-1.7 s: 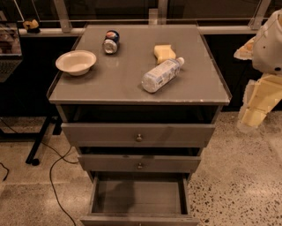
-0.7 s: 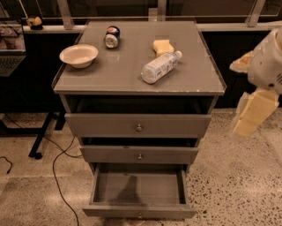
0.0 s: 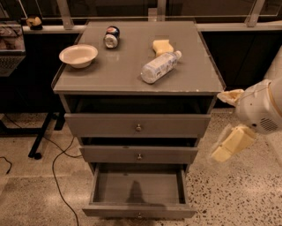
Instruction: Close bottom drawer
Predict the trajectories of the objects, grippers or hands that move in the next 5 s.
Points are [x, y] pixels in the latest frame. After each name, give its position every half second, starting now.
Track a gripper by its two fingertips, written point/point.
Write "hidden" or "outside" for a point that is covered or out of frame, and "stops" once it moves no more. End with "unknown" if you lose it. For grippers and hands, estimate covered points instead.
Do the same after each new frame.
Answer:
robot gripper with yellow fingers: [218, 96]/[213, 161] [213, 104]/[206, 158] [207, 117]/[202, 145] [202, 127]/[200, 134] [202, 131]/[201, 137] [201, 139]/[200, 143] [198, 152]/[198, 156] [197, 162]/[196, 165] [197, 166]/[196, 169] [196, 172]/[195, 175] [195, 179]/[194, 182]

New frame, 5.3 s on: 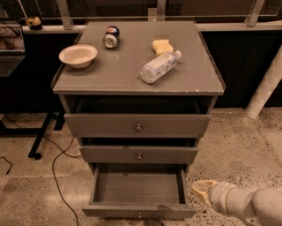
robot gripper with yellow fingers: [193, 184]/[192, 187] [190, 190]/[190, 193] [190, 194]/[189, 196] [190, 200]/[189, 203] [189, 207]/[188, 210] [188, 212]/[188, 215] [188, 214]/[188, 216] [187, 214]/[186, 217] [185, 215]/[185, 217] stops

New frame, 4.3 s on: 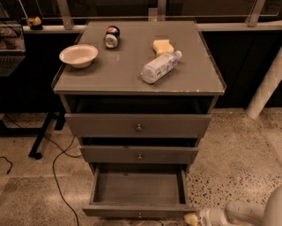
gray wooden drawer with knob: [139, 192] [139, 192] [139, 192] [139, 192] [139, 189] [140, 187] [140, 184] [140, 181] [140, 178] stops
robot gripper with yellow fingers: [185, 215]/[184, 218] [184, 215]/[184, 218] [183, 215]/[183, 218] [182, 214]/[182, 216] [181, 210]/[181, 212] [180, 206]/[180, 208] [177, 200]/[177, 203] [172, 194]/[172, 197] [168, 188]/[168, 190] [169, 191]/[169, 193] [171, 194]/[171, 197]

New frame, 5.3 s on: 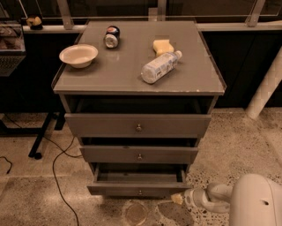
gray wooden drawer with knob: [140, 178] [140, 178] [140, 177] [140, 176] [140, 173] [140, 172] stops
robot gripper with yellow fingers: [172, 196]/[172, 199] [170, 193]/[170, 196] [168, 191]/[168, 193] [166, 188]/[166, 190] [165, 182]/[165, 184] [165, 178]/[165, 181] [166, 181]/[166, 183] [167, 181]/[167, 184] [168, 182]/[168, 185] [169, 182]/[169, 184] [169, 179]/[169, 181]

